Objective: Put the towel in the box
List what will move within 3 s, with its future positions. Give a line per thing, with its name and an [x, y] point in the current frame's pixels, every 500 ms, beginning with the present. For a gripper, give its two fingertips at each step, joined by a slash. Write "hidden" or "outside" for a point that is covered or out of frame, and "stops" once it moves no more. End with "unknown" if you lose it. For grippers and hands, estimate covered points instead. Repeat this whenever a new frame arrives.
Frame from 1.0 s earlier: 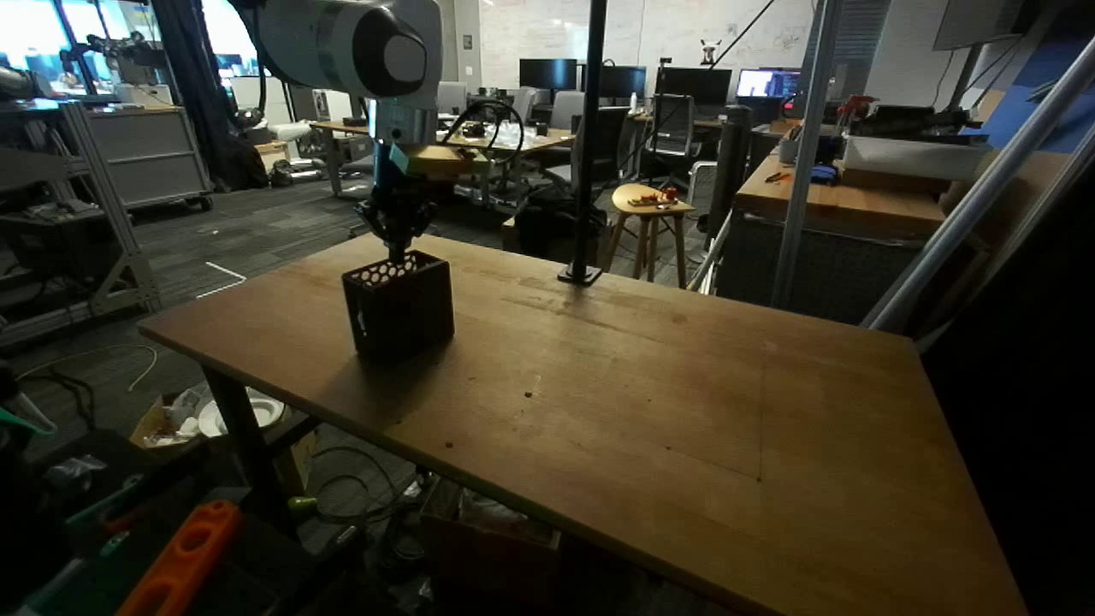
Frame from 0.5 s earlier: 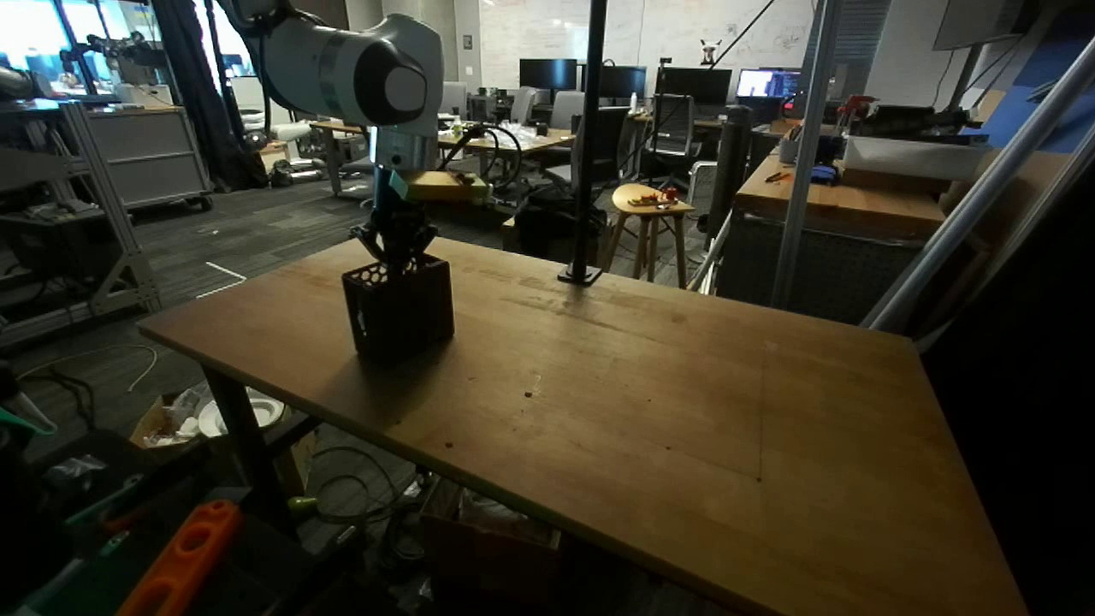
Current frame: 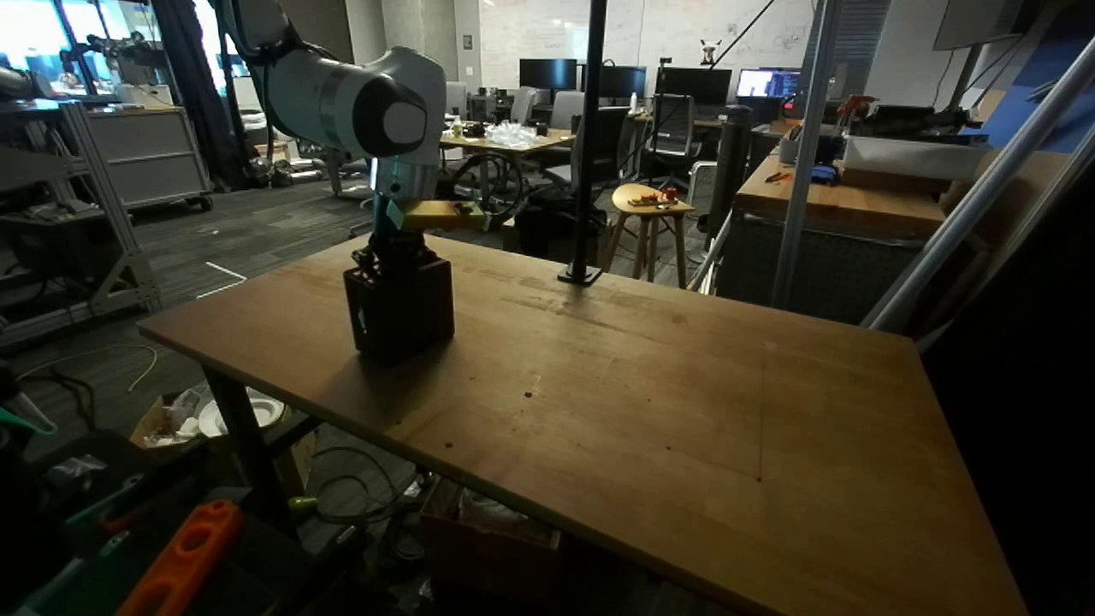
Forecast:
gripper: [391, 308]/[389, 308] [377, 319]/[374, 320] [370, 321]/[368, 321] [370, 316]/[368, 316] [408, 270]/[405, 271] [426, 224]/[423, 224] [375, 210]/[372, 210]

